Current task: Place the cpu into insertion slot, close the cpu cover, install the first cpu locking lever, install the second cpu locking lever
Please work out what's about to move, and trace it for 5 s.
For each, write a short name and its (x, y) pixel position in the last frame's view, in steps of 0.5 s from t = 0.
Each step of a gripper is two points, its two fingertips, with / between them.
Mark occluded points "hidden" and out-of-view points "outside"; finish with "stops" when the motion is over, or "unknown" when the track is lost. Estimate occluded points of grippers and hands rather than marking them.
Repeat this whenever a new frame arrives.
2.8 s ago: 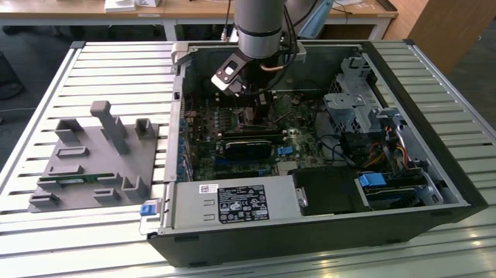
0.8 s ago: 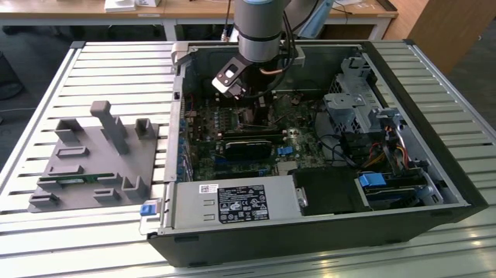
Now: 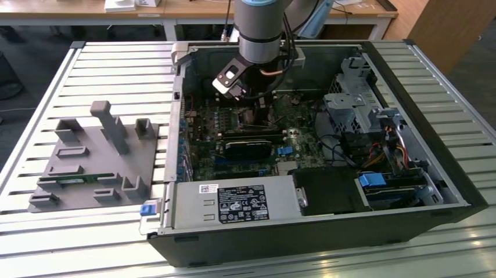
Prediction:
gripper: (257, 130)/(254, 117) (257, 131)/(254, 117) (257, 131)/(254, 117) (257, 131)/(254, 117) (257, 132)/(254, 116) (257, 131)/(254, 116) (257, 128)/(254, 115) (257, 124)/(255, 118) stops

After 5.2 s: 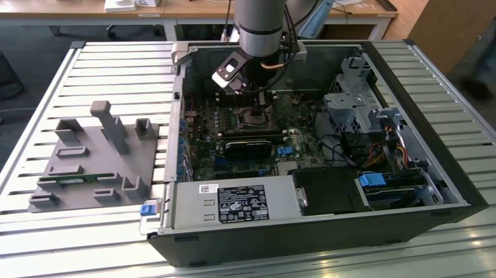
gripper: (256, 120)/(256, 120) (256, 120)/(256, 119) (256, 119)/(256, 119) (256, 119)/(256, 119) (256, 118)/(256, 118) (256, 118)/(256, 118) (256, 118)/(256, 118) (257, 117)/(257, 116) (257, 114)/(257, 113) (257, 110)/(257, 110) (257, 109)/(257, 109)

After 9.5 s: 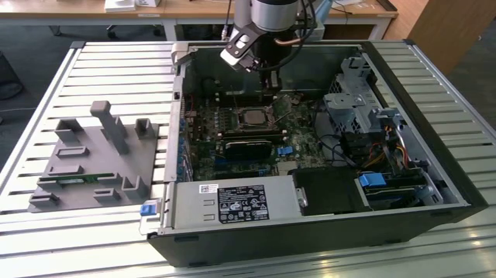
gripper: (266, 107)/(266, 106) (268, 107)/(268, 106) (270, 106)/(270, 106) (272, 106)/(272, 106) (274, 106)/(274, 106) (276, 106)/(276, 106) (277, 106)/(277, 106) (278, 106)/(278, 106) (280, 106)/(280, 106) stops

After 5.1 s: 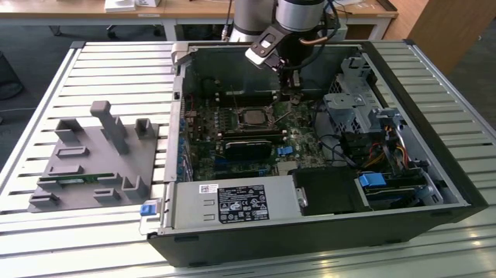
gripper: (284, 106)/(283, 105) (286, 105)/(286, 105) (287, 105)/(286, 105) (288, 105)/(288, 105) (292, 105)/(292, 104) (293, 103)/(293, 103) (295, 103)/(295, 103) stops

